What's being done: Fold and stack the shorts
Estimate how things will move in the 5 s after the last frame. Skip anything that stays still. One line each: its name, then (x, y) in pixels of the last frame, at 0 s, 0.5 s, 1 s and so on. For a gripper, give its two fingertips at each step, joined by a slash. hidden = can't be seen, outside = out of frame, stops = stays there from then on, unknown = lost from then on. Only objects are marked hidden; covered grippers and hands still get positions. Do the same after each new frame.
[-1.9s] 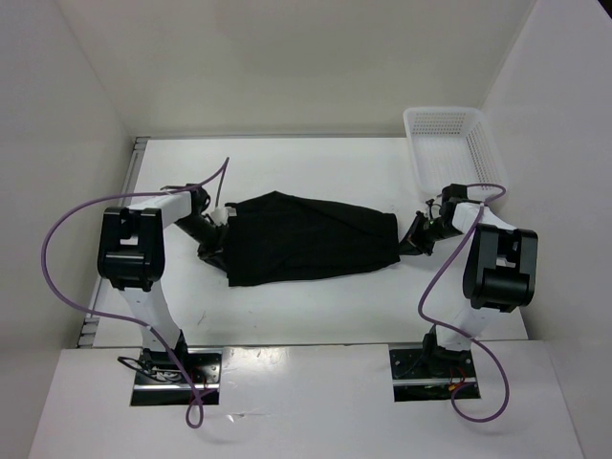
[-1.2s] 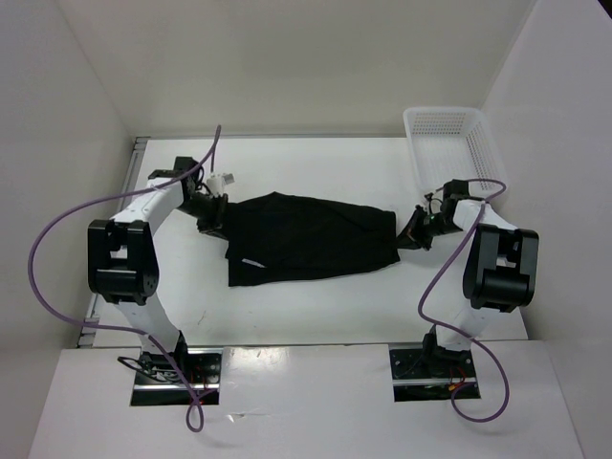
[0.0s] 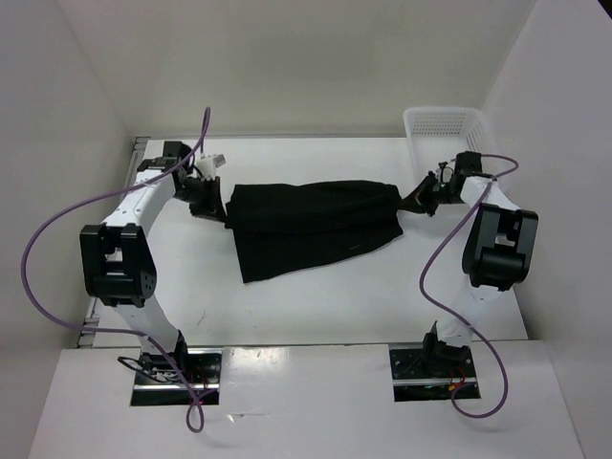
black shorts: (309, 225) (313, 229) (312, 234) (312, 234) (313, 234) (320, 236) stops
robot's left gripper: (228, 221)/(228, 221) (238, 235)/(238, 235) (241, 272)/(241, 272) (242, 269)/(242, 269) (242, 269)/(242, 269) (242, 278)/(247, 277) (237, 235)/(243, 234) (241, 216)/(248, 216) (237, 207)/(244, 208) (233, 203)/(243, 204) (238, 188)/(249, 190)
robot's right gripper: (396, 206)/(396, 206) (400, 209)/(400, 209) (397, 217)/(406, 228) (382, 225)/(393, 232) (400, 232)/(400, 232) (400, 237)/(417, 248) (397, 241)/(418, 258) (403, 254)/(403, 254) (403, 251)/(404, 252) stops

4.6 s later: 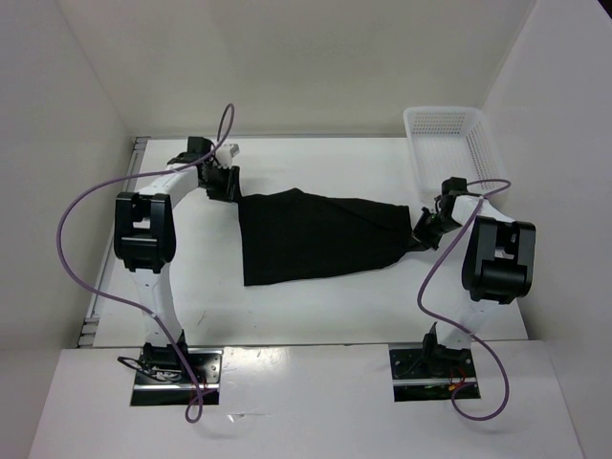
black shorts: (319, 235) (318, 235) (318, 235) (318, 236) (316, 236) (312, 235) (291, 234) (278, 244) stops
robot's left gripper: (234, 201)/(243, 202) (238, 186)/(250, 187) (247, 200)/(250, 200) (244, 200)/(244, 200) (230, 204)/(240, 204) (238, 226)/(245, 226) (251, 223)/(252, 223) (251, 223)/(253, 223) (210, 201)/(222, 199) (256, 207)/(269, 210) (266, 226)/(269, 227)
robot's right gripper: (403, 249)/(404, 249) (402, 249)/(403, 249) (402, 249)/(403, 249) (402, 249)/(403, 249) (401, 248)/(402, 249) (400, 232)/(401, 232) (298, 217)/(298, 217) (258, 250)/(259, 249) (236, 239)/(252, 228) (297, 264)/(322, 253) (297, 275)/(322, 266)

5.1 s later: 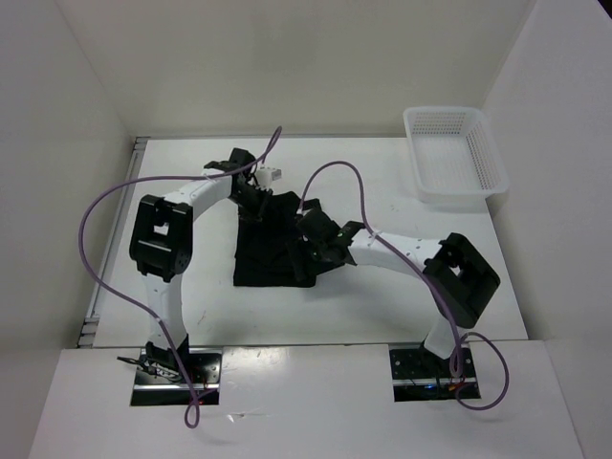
black shorts: (275, 241) (274, 240) (274, 240) (274, 240) (274, 240) (272, 237) (269, 236) (263, 241) stops
robot's left gripper: (268, 229)/(268, 229) (248, 218)/(248, 218) (241, 236)/(247, 236) (242, 201)/(254, 201) (250, 211)/(250, 211) (245, 199)/(245, 199) (233, 211)/(243, 210) (224, 209)/(239, 209) (230, 257)/(242, 256) (225, 253)/(240, 252) (216, 241)/(231, 240)
robot's right gripper: (297, 277)/(323, 268) (308, 277)/(308, 277) (298, 280)/(317, 273) (301, 266)/(322, 259) (304, 257)/(324, 255) (306, 258)/(326, 255) (306, 236)/(306, 236) (288, 264)/(288, 264) (295, 265)/(296, 264) (305, 219)/(322, 220) (301, 220)/(316, 222)

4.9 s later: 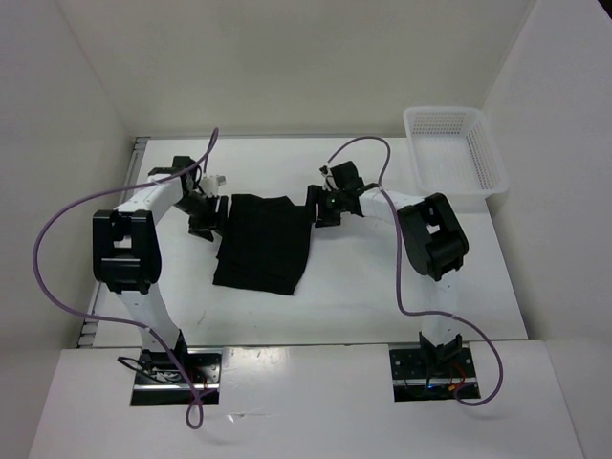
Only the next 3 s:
black shorts: (264, 244) (264, 244) (265, 242) (290, 215) (297, 208) stops
robot's left gripper: (215, 240)/(230, 239) (221, 255)/(235, 253) (221, 258)/(236, 255) (231, 238)/(246, 234) (228, 231)/(246, 228) (185, 183)/(212, 184) (169, 187)/(197, 186)
robot's right gripper: (300, 223)/(315, 225) (302, 211)/(313, 215) (308, 211)/(308, 211) (317, 161)/(328, 166) (334, 164)/(358, 171) (387, 173)/(417, 180) (402, 179)/(433, 186)

